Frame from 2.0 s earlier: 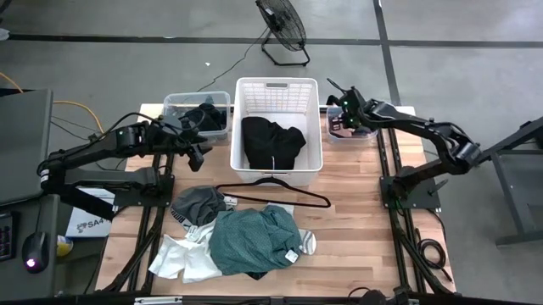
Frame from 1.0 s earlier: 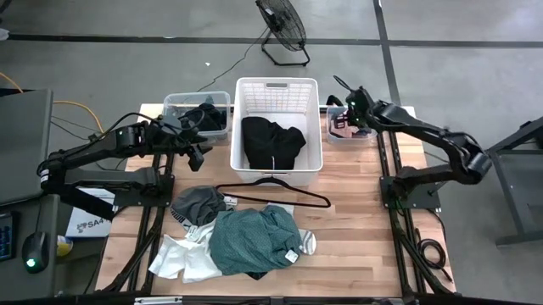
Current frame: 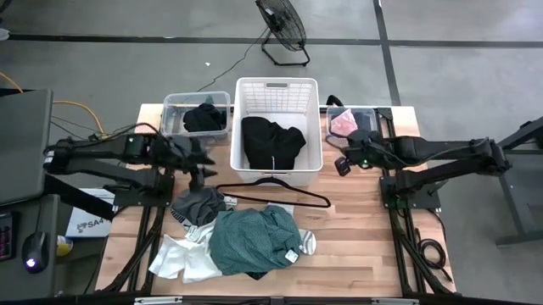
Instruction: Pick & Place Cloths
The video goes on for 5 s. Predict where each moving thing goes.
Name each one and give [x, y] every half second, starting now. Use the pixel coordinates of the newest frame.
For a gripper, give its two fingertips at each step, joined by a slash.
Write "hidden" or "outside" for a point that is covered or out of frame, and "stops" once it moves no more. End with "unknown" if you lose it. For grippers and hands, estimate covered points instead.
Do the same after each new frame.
teal patterned shirt: [255, 241] [255, 241] [255, 241] [255, 241] [256, 238] [263, 226] [270, 215] [273, 189] [272, 150] [271, 148] [272, 172]
robot's left gripper: [216, 165]/[218, 174] [233, 205]/[230, 215] [257, 217]/[250, 237] [262, 214]/[256, 235] [263, 219]/[259, 233] [264, 225]/[263, 226] [267, 211]/[267, 212] [267, 154]/[267, 156] [262, 86]/[263, 88] [270, 96]/[270, 98] [261, 139]/[262, 141]
robot's right gripper: [341, 150]/[341, 150] [338, 166]/[338, 166] [338, 180]/[338, 180] [340, 184]/[340, 184] [340, 184]/[340, 184] [339, 184]/[339, 184] [339, 184]/[339, 184] [339, 183]/[339, 182] [339, 182]/[339, 182] [339, 182]/[339, 182] [318, 193]/[318, 193]

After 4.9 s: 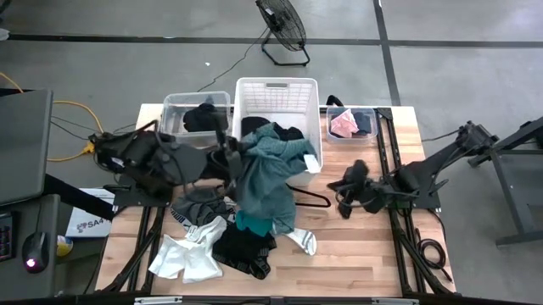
teal patterned shirt: [271, 173] [272, 168] [273, 164] [279, 168] [277, 173] [274, 173] [273, 171] [269, 173] [263, 175] [262, 175] [266, 161]
robot's left gripper: [262, 142]/[262, 144] [261, 137]/[262, 139] [265, 132]/[265, 134] [271, 139]/[271, 141] [273, 147]/[273, 149] [269, 141]/[269, 144] [264, 142]/[264, 145] [264, 142]/[265, 144] [264, 143]/[265, 145] [264, 143]/[265, 147] [229, 115]/[240, 143]
robot's right gripper: [329, 186]/[329, 186] [290, 208]/[290, 205] [273, 214]/[276, 194] [262, 194]/[269, 172] [252, 210]/[249, 187] [262, 223]/[254, 202] [274, 223]/[265, 203] [260, 222]/[251, 198] [227, 219]/[221, 194] [224, 205]/[224, 204] [240, 188]/[240, 188]

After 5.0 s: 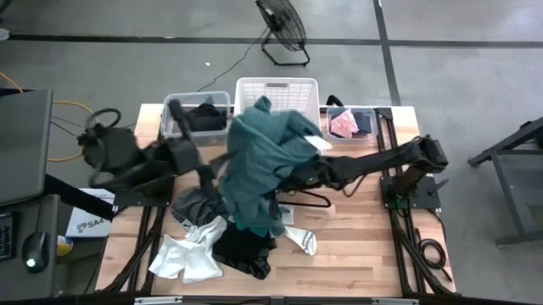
teal patterned shirt: [266, 161] [275, 159] [283, 142] [291, 115] [284, 120] [277, 125] [271, 130] stops
robot's left gripper: [229, 115]/[240, 143] [192, 122]/[205, 154] [202, 141]/[213, 170] [205, 145]/[215, 174] [201, 143]/[211, 170] [204, 149]/[214, 175] [207, 154]/[217, 179] [202, 154]/[213, 177] [212, 174]/[219, 195] [220, 197]/[220, 217] [229, 202]/[226, 221]
robot's right gripper: [240, 188]/[240, 188] [272, 148]/[272, 148] [296, 108]/[296, 108] [302, 64]/[302, 64] [265, 68]/[265, 68] [272, 90]/[272, 90] [283, 111]/[284, 110] [281, 120]/[286, 111] [296, 130]/[300, 118] [310, 192]/[311, 176] [305, 235]/[304, 217]

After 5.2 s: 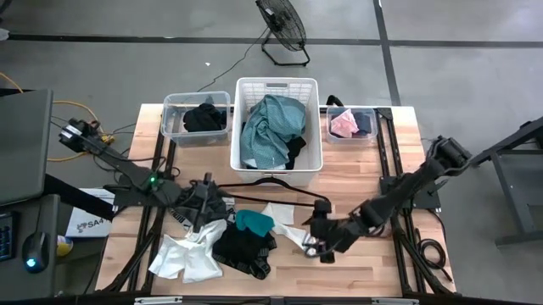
white sock with stripes: [288, 227] [288, 226] [288, 226] [290, 228] [306, 234] [321, 220] [338, 170] [360, 130] [356, 125] [353, 130] [351, 131]
robot's left gripper: [233, 197]/[229, 217] [233, 196]/[230, 215] [233, 196]/[230, 215] [233, 196]/[230, 215] [233, 196]/[230, 215] [233, 196]/[230, 215] [234, 195]/[231, 215] [241, 183]/[236, 202] [238, 181]/[234, 199] [227, 175]/[224, 194] [222, 173]/[218, 191]
robot's right gripper: [303, 243]/[302, 225] [299, 249]/[299, 233] [298, 243]/[299, 234] [301, 245]/[301, 245] [322, 255]/[322, 254] [332, 227]/[332, 227] [355, 158]/[355, 158] [375, 113]/[375, 113] [365, 97]/[365, 97] [358, 92]/[358, 92] [343, 107]/[343, 107]

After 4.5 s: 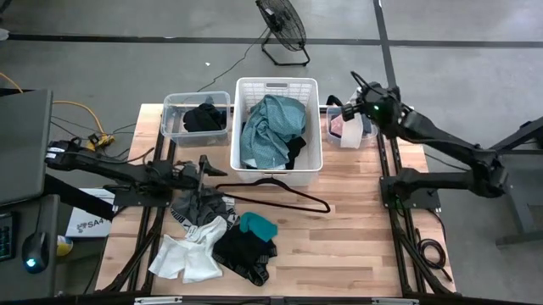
white sock with stripes: [353, 130] [351, 131] [349, 132] [348, 130] [347, 128] [347, 131] [348, 133] [349, 133] [352, 115] [354, 123] [353, 127]
robot's right gripper: [358, 92]/[358, 92] [343, 107]/[343, 107] [339, 130]/[339, 130] [337, 131]/[337, 131] [338, 121]/[349, 118] [336, 111]/[348, 109] [336, 114]/[348, 112] [345, 117]/[346, 116] [355, 98]/[355, 98] [356, 105]/[356, 105] [350, 124]/[350, 124]

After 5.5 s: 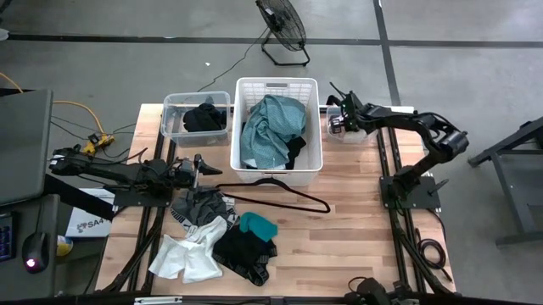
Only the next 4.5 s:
robot's right gripper: [349, 125]/[349, 125] [348, 125]/[351, 125] [343, 120]/[354, 120] [341, 111]/[348, 110] [336, 121]/[336, 121] [342, 124]/[342, 124] [345, 116]/[345, 116] [356, 108]/[356, 108] [350, 122]/[350, 122] [351, 120]/[351, 120]

